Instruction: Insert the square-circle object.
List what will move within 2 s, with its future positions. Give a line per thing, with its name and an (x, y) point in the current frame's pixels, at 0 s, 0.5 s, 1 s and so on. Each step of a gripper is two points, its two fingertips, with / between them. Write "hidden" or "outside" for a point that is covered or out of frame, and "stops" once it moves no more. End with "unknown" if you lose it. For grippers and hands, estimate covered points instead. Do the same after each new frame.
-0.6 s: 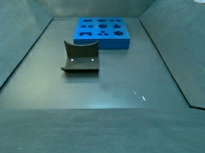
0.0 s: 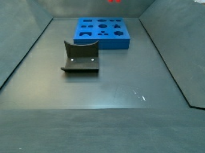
red square-circle peg: (114, 0) (116, 4) (116, 8) (117, 10) (117, 13)
robot gripper: outside outside (110, 7)/(123, 6) (110, 10)/(124, 9) (111, 12)/(124, 12)

